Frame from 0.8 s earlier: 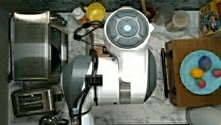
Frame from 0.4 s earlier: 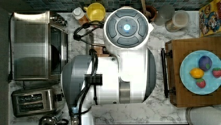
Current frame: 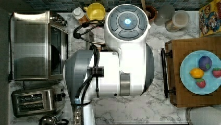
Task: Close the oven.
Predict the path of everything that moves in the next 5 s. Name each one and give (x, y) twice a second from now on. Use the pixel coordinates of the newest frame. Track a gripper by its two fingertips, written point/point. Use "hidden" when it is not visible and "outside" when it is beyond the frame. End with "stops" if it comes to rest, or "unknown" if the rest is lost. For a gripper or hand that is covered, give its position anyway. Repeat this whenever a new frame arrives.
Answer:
gripper: (120, 52)/(116, 52) (121, 54)/(117, 54) (122, 60)/(119, 60) (118, 63)/(115, 63) (112, 61)/(109, 61) (108, 60)/(106, 60) (102, 56)/(100, 55) (97, 56)/(95, 56) (95, 56)/(93, 55) (95, 57)/(93, 56) (89, 60)/(87, 59)

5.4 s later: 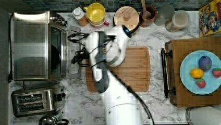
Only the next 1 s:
glass toaster oven door: (73, 52) (59, 51) (56, 51)
gripper: (78, 59)/(76, 59) (51, 59)/(48, 60) (21, 61)/(17, 63)

